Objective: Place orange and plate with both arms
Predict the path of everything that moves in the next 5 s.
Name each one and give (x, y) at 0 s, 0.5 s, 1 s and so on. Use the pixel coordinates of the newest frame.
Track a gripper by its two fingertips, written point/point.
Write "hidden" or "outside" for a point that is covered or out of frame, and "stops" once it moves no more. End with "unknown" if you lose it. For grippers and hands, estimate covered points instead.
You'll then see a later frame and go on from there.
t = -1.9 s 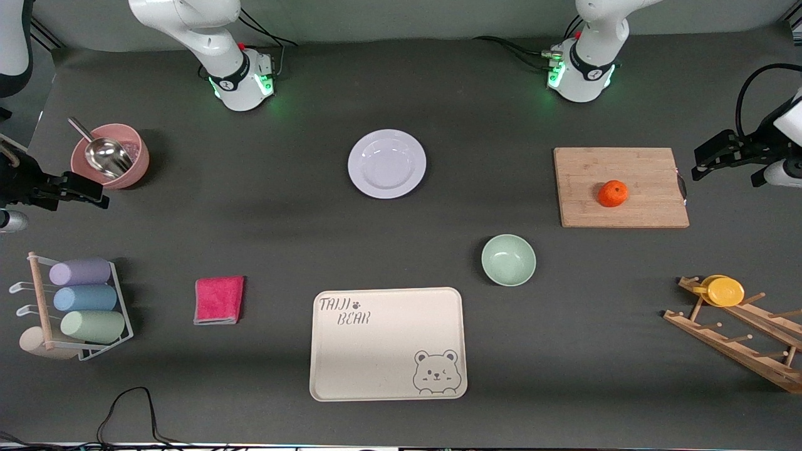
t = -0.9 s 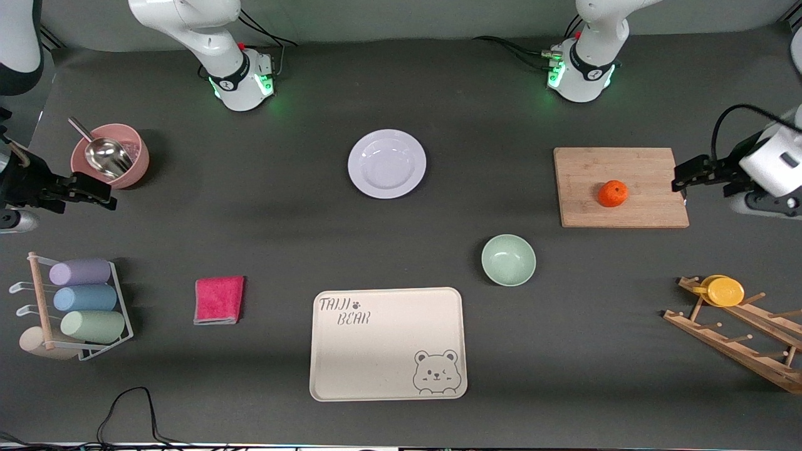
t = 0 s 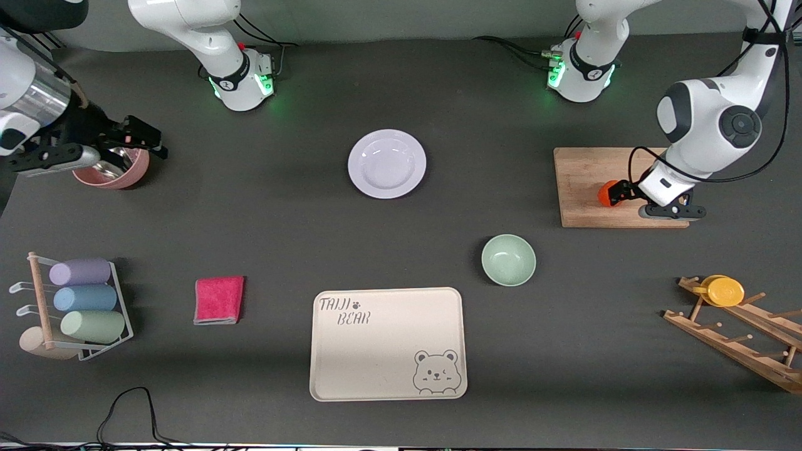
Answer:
orange: (613, 193) (613, 193) (613, 193) (608, 191) hidden hidden hidden hidden hidden hidden (388, 169)
robot's left gripper: (613, 203)/(648, 205) (605, 197)/(638, 198) (599, 196)/(629, 197) (596, 193)/(620, 194) (542, 180)/(569, 181) (452, 158)/(480, 156) (395, 171)/(420, 165) (384, 174)/(406, 166) (377, 168)/(398, 160) (376, 180)/(405, 169) (409, 207)/(446, 201)
robot's right gripper: (124, 164)/(164, 156) (183, 165)/(212, 155) (234, 175)/(249, 162) (272, 184)/(278, 170) (292, 188)/(297, 173) (301, 186)/(304, 171) (304, 182)/(307, 171) (308, 181)/(309, 173) (308, 180)/(310, 174) (309, 180)/(310, 174) (315, 181)/(316, 175)

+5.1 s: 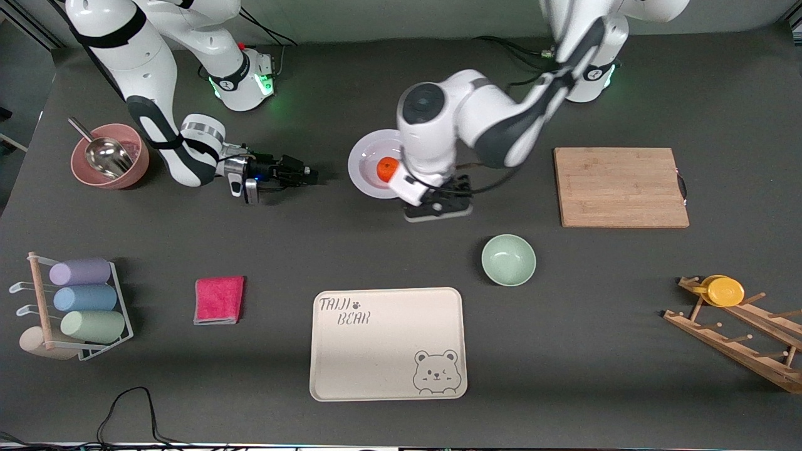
orange: (388, 169) (388, 169) (388, 169) (388, 169) (388, 169) (390, 167) (390, 176) (390, 163) (374, 161) (370, 222) (374, 309)
pale lavender plate: (387, 163) (387, 163) (387, 163) (387, 163) (387, 163) (388, 162) (388, 170) (388, 156) (373, 153) (367, 214) (373, 299)
robot's left gripper: (419, 210)/(457, 205) (546, 224)/(594, 223) (655, 201)/(710, 201) (682, 199)/(737, 199) (691, 191)/(746, 191) (678, 186)/(729, 186) (680, 167)/(732, 167) (682, 169)/(734, 171) stops
robot's right gripper: (318, 180)/(319, 174) (335, 178)/(336, 172) (343, 177)/(345, 170) (352, 176)/(353, 169) (359, 174)/(360, 167) (360, 171)/(360, 170) (359, 178)/(359, 177) (355, 167)/(354, 166) (337, 166)/(337, 166) (330, 225)/(330, 224) (332, 314)/(332, 313)

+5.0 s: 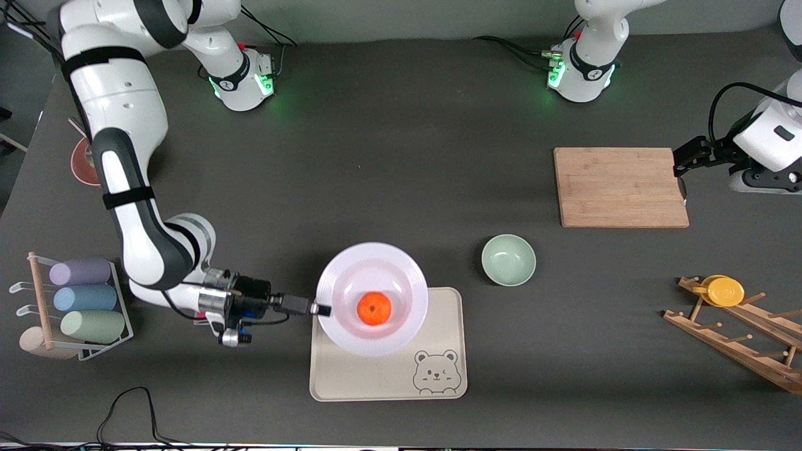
orange: (373, 308) (385, 351) stops
pale lavender plate: (372, 298) (384, 341) (386, 341) (389, 346) stops
robot's right gripper: (332, 312)/(332, 312) (344, 354)/(344, 354) (350, 351)/(351, 351) (354, 354)/(354, 354) (356, 353)/(356, 353) (355, 353)/(355, 353) (353, 353)/(357, 351) (350, 355)/(353, 354) (333, 353)/(338, 352) (307, 343)/(314, 341) (245, 305)/(256, 301)

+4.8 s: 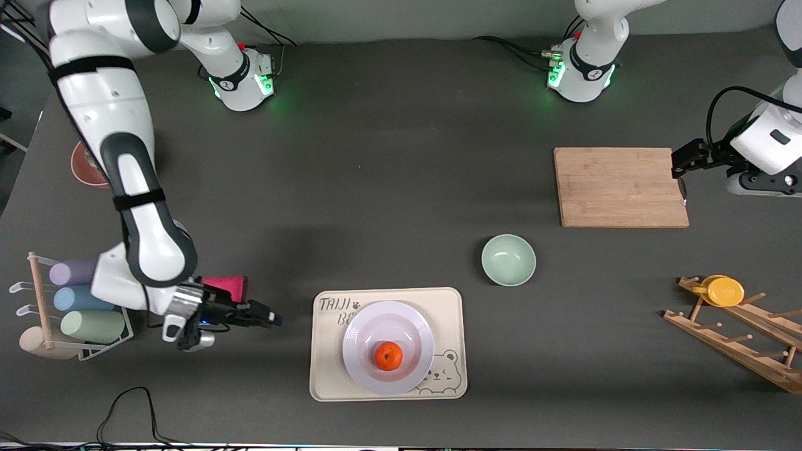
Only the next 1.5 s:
robot's right gripper: (271, 323)/(280, 320) (182, 271)/(198, 265) (111, 223)/(138, 217) (57, 207)/(104, 203)

